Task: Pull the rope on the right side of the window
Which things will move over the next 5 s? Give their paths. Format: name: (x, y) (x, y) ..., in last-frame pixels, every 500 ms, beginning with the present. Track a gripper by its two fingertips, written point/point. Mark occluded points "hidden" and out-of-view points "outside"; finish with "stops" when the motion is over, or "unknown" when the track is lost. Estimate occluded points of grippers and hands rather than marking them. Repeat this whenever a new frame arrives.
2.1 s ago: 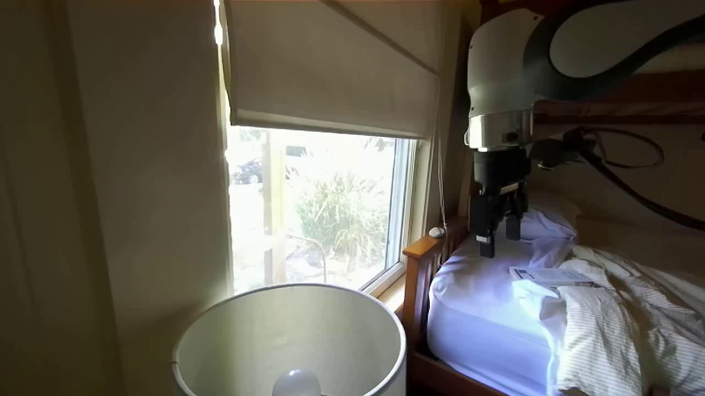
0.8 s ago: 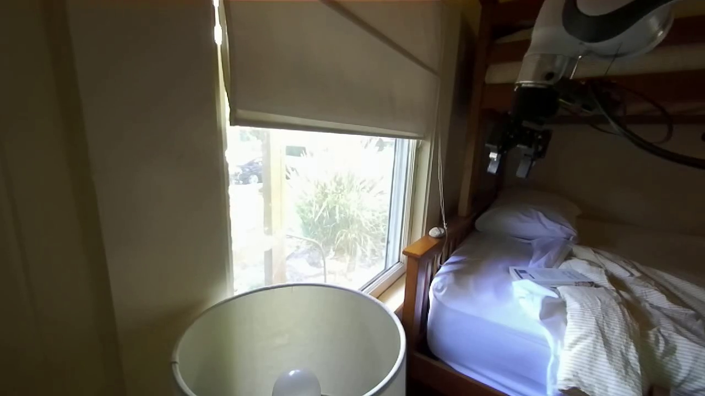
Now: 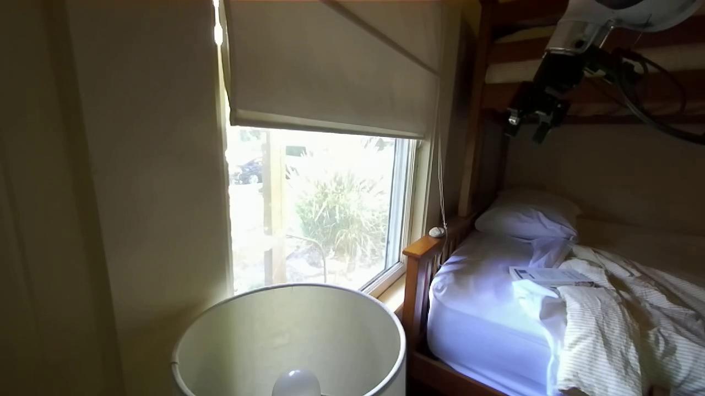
gripper: (535, 143)/(511, 137) (520, 113)/(501, 107) (513, 74)/(501, 77) (512, 73)/(498, 77) (505, 66)/(491, 69) (491, 63)/(478, 66) (489, 65)/(476, 68) (467, 101)/(455, 101) (469, 110)/(457, 111) (458, 110)/(446, 109) (456, 111)/(445, 110)

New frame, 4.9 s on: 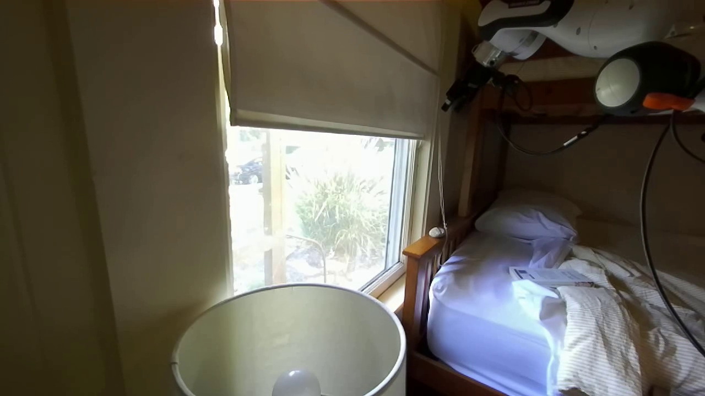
white pull cord: (439, 134) (439, 134) (439, 134) (439, 134) (439, 134) (439, 134) (439, 134) (439, 134) (439, 134) (448, 135) (459, 136)
gripper: (456, 111)/(445, 110) (451, 110)/(440, 108) (447, 112)/(440, 110) (444, 108)/(444, 108) (445, 107)/(439, 106) (448, 104)/(436, 102) (447, 104)/(434, 101) (439, 107)/(428, 104) (437, 108)/(433, 107) (438, 108)/(438, 108) (458, 101)/(458, 101)

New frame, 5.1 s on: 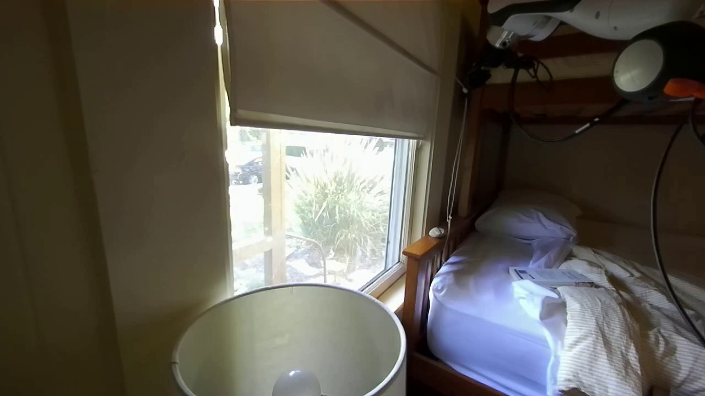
white pull cord: (460, 136) (492, 134) (486, 132) (469, 132) (461, 132) (445, 134) (423, 138) (399, 139) (418, 141) (447, 135) (446, 92)
beige roman blind: (333, 66) (333, 66) (333, 66) (332, 66) (331, 66) (330, 66) (330, 66) (329, 66) (332, 67) (334, 75) (331, 113)
gripper: (464, 98)/(463, 98) (493, 87)/(493, 88) (486, 93)/(486, 93) (466, 76)/(466, 76) (455, 69)/(455, 69) (445, 64)/(445, 64) (417, 57)/(417, 57) (411, 59)/(411, 59) (427, 57)/(427, 57) (451, 18)/(451, 18) outside

